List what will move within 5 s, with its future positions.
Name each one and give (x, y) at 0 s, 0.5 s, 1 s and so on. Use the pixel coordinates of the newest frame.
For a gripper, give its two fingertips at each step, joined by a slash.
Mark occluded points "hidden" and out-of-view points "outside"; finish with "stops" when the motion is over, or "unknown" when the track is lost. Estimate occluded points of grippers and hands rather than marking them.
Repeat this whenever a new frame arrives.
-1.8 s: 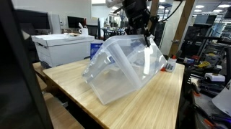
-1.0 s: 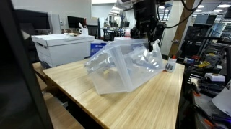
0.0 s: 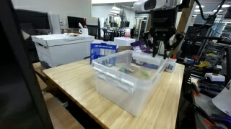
gripper: (155, 56)/(164, 58) (153, 52)/(170, 56) (155, 52)/(167, 57) (160, 56)/(164, 58) (161, 58)/(161, 58) (155, 59)/(155, 59) (150, 54)/(148, 55) (149, 48)/(143, 50) (151, 48)/(145, 50) (155, 53)/(153, 54) (161, 57)/(161, 57)

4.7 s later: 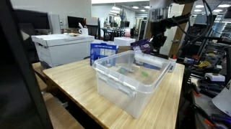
clear plastic bin: (131, 80) (131, 80) (131, 80) (131, 80) (130, 80) (128, 80) (124, 80) (121, 79) (118, 78) (116, 77) (113, 75)
gripper: (157, 54)/(156, 55) (164, 58)/(164, 58) (171, 62)/(171, 62) (173, 66)/(173, 66) (173, 67)/(172, 67) (169, 68)/(169, 68) (165, 71)/(165, 71) (159, 76)/(159, 76) (151, 77)/(151, 77) (142, 76)/(143, 76) (129, 72)/(129, 72)

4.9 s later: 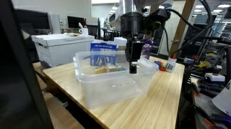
clear plastic bin: (114, 76) (109, 71) (109, 71) (109, 71) (110, 71) (112, 73) (114, 75) (115, 77) (114, 78) (113, 79) (113, 80)
gripper: (133, 74)/(133, 74) (121, 63)/(121, 63) (125, 57)/(125, 57) (128, 56)/(128, 56) (139, 63)/(139, 63) (146, 69)/(146, 69) (149, 73)/(149, 73) (148, 78)/(148, 79) (142, 82)/(142, 82) (135, 84)/(135, 84) (129, 86)/(129, 86)

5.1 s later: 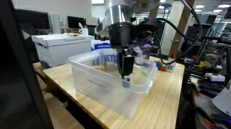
gripper: (127, 87)/(127, 87) (122, 90)/(122, 90) (119, 85)/(119, 85) (124, 58)/(124, 58) (141, 48)/(141, 48) (149, 51)/(149, 51) (154, 54)/(154, 54) (155, 58)/(155, 58) (154, 60)/(154, 60) (152, 61)/(152, 61) (161, 59)/(162, 60)

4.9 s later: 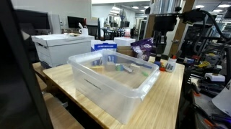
gripper: (157, 60)/(157, 61) (169, 52)/(172, 56) (175, 45)/(180, 48) (176, 41)/(182, 44) stops

